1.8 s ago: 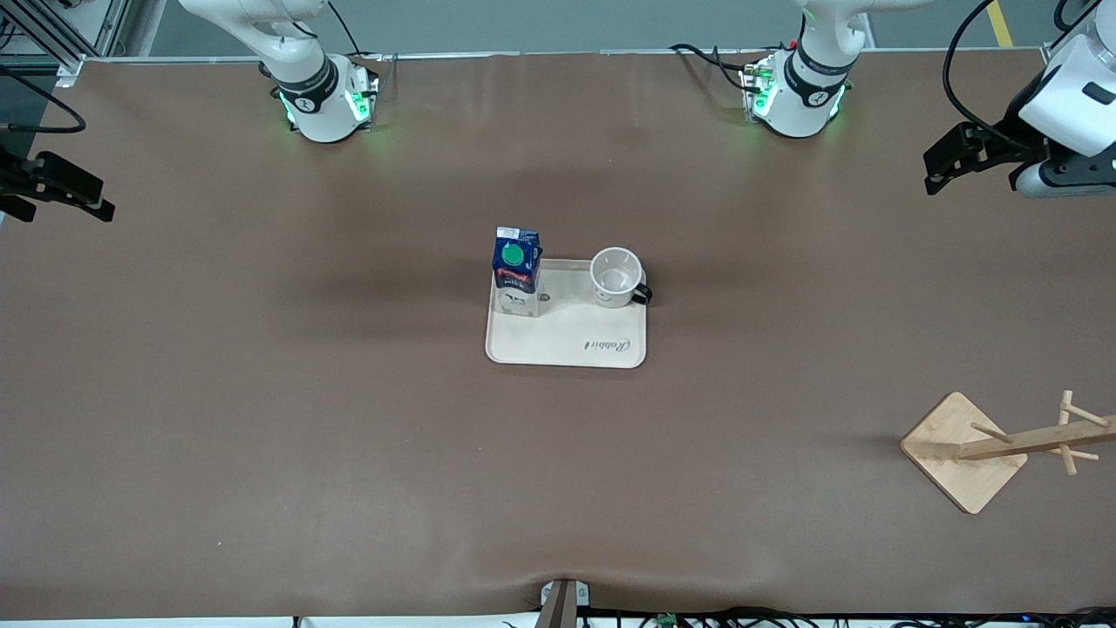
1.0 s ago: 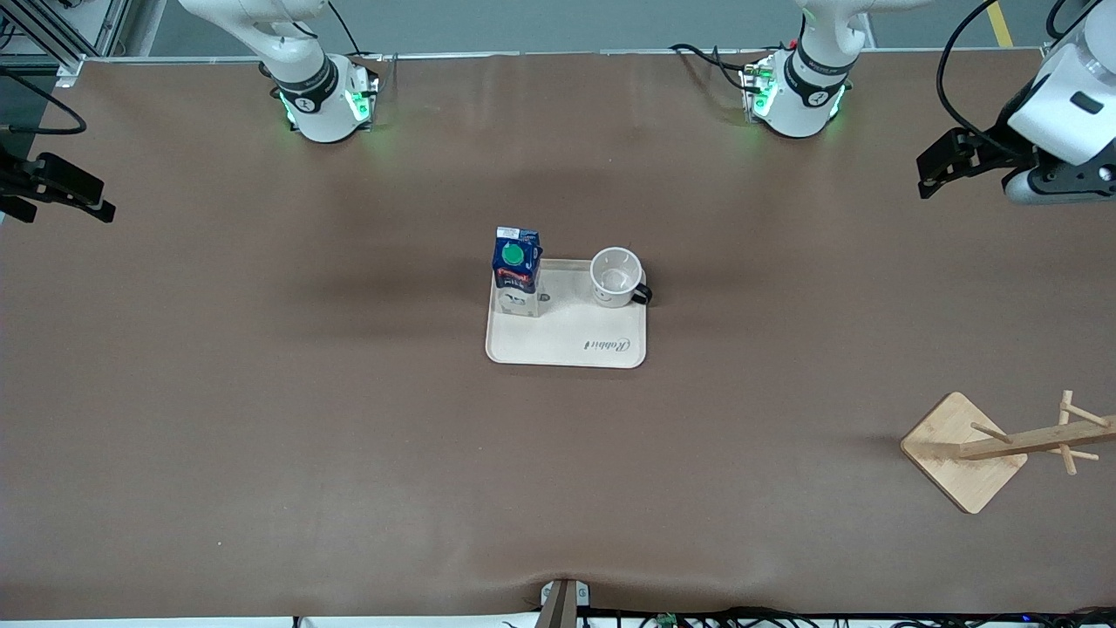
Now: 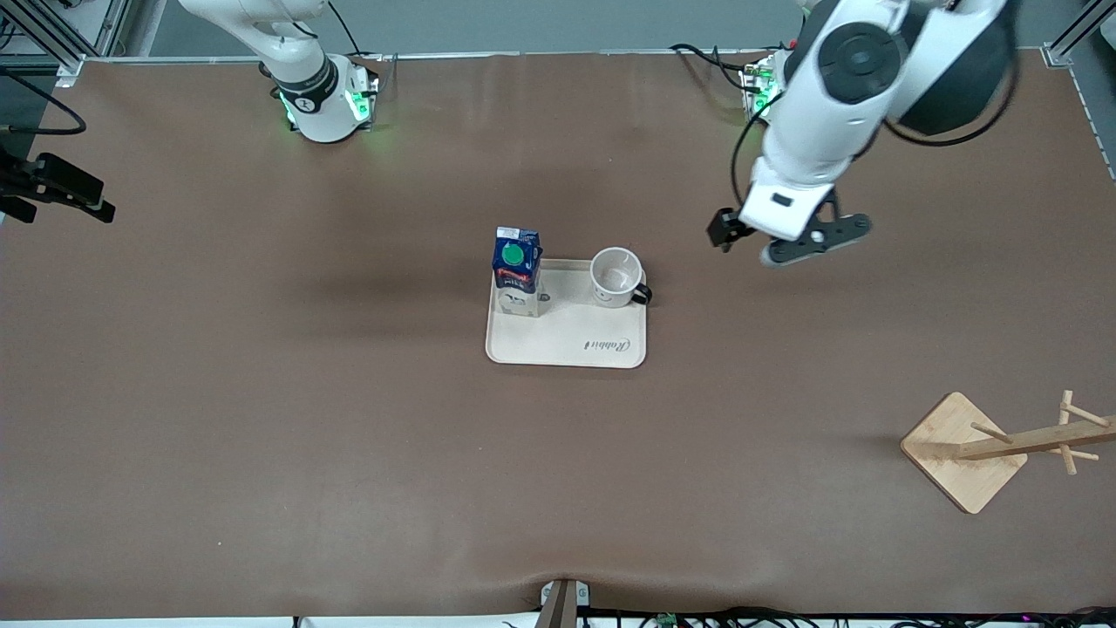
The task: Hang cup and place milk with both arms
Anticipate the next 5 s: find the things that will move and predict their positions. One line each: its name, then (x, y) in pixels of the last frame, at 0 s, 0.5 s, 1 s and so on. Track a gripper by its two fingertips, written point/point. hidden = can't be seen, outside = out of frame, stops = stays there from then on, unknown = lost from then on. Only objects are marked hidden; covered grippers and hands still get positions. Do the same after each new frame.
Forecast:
white smiley cup: (617, 277) (617, 277) (617, 278) (612, 283) (607, 288) (634, 311) (674, 341) (776, 348) (896, 346) (977, 333) (1029, 333)
robot's left gripper: (724, 245)/(780, 227) (651, 257)/(692, 230) (625, 266)/(651, 238) (619, 269)/(635, 249) (615, 266)/(616, 264) (625, 289)/(626, 287) (690, 326)/(692, 325) (797, 336)/(800, 335) (926, 341)/(929, 340) (1028, 320)/(1031, 320) (1051, 330)/(1054, 329)
robot's right gripper: (37, 216)/(110, 216) (38, 217)/(111, 217) (38, 218)/(111, 217) (37, 218)/(110, 218) (37, 218)/(110, 218) (37, 220)/(110, 220) (54, 255)/(125, 255) (72, 270)/(140, 269) (107, 283)/(172, 280) (226, 279)/(284, 277) (359, 250)/(416, 254)

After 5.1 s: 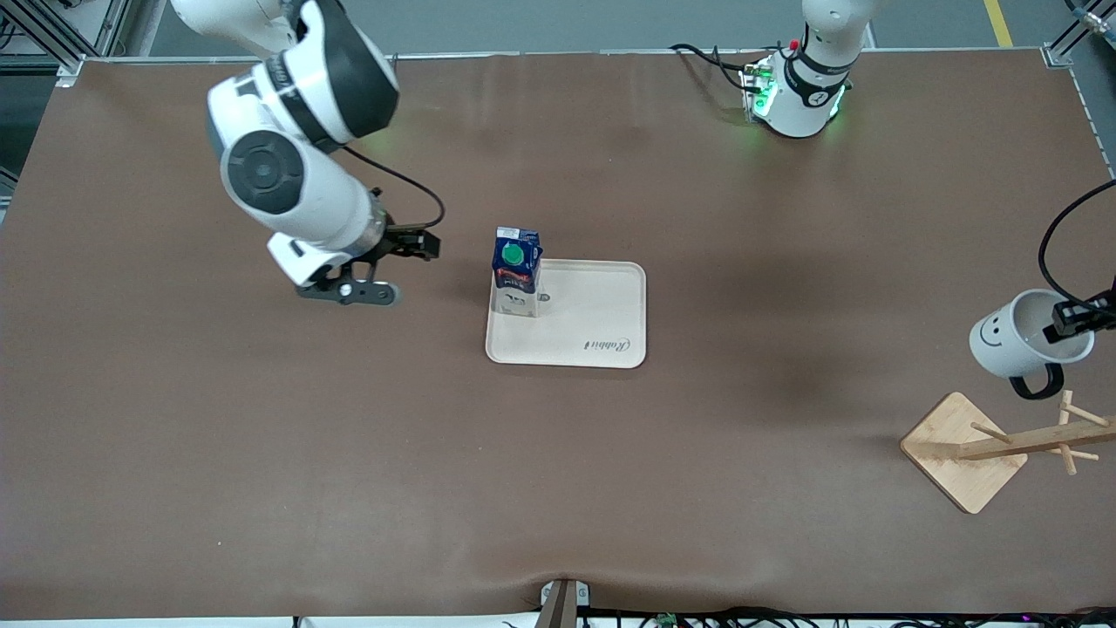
white smiley cup: (1029, 338) (1036, 363) (1048, 365) (1062, 361) (1058, 457) (1048, 440) (1039, 425) (1041, 421) (1042, 418) (1043, 414) (1044, 408)
blue and white milk carton: (516, 272) (516, 272) (516, 272) (516, 272) (516, 272) (490, 278) (455, 284) (370, 294) (284, 305) (224, 313) (226, 317)
robot's left gripper: (1050, 336)/(1053, 335) (1055, 361)/(1057, 361) (1067, 363)/(1070, 363) (1082, 360)/(1084, 360) (1070, 364)/(1098, 363) (1049, 353)/(1109, 346) (997, 306)/(1061, 296) (988, 285)/(1059, 278) (977, 260)/(1052, 254) (962, 248)/(1041, 243) (951, 234)/(1028, 229)
robot's right gripper: (370, 249)/(426, 253) (434, 239)/(488, 246) (475, 239)/(526, 246) (484, 242)/(535, 249) (500, 247)/(538, 251) (502, 250)/(534, 254) (435, 256)/(469, 265) (346, 269)/(380, 278) (214, 289)/(247, 293) (174, 301)/(205, 304) (181, 301)/(210, 303)

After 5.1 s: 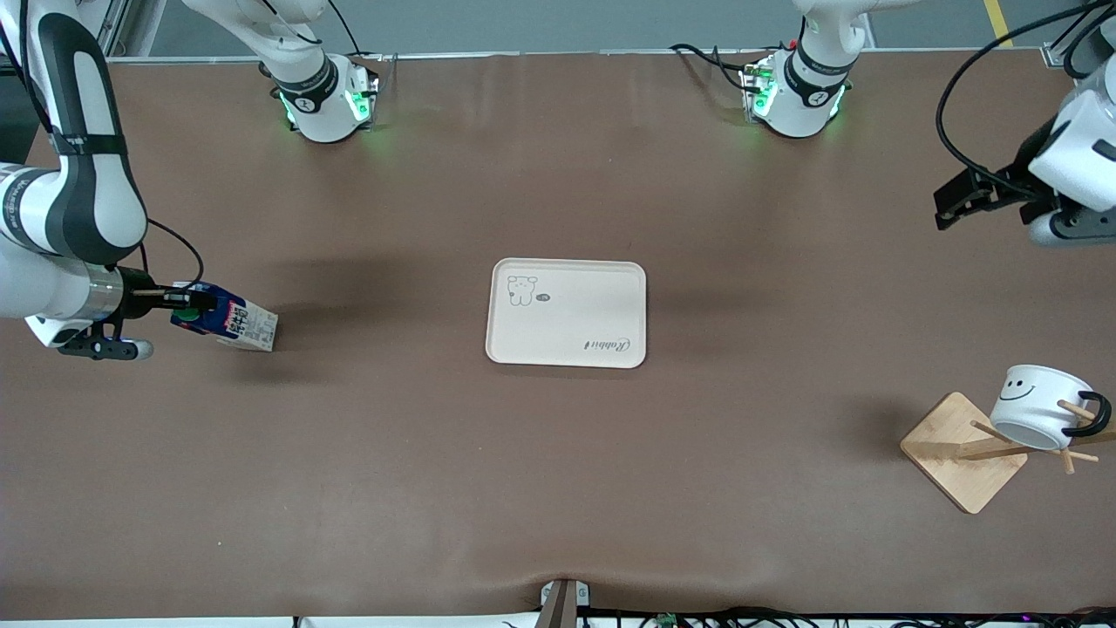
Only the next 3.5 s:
robot's left gripper: (942, 224)/(1019, 219) (933, 207)/(1009, 202) (928, 207)/(1002, 203) (932, 203)/(1007, 198) stops
robot's right gripper: (183, 300)/(212, 302) (186, 298)/(215, 300) (183, 296)/(220, 299) (183, 296)/(225, 299) (183, 295)/(228, 298) (171, 294)/(217, 297) (101, 310)/(159, 309) (40, 277)/(116, 270)

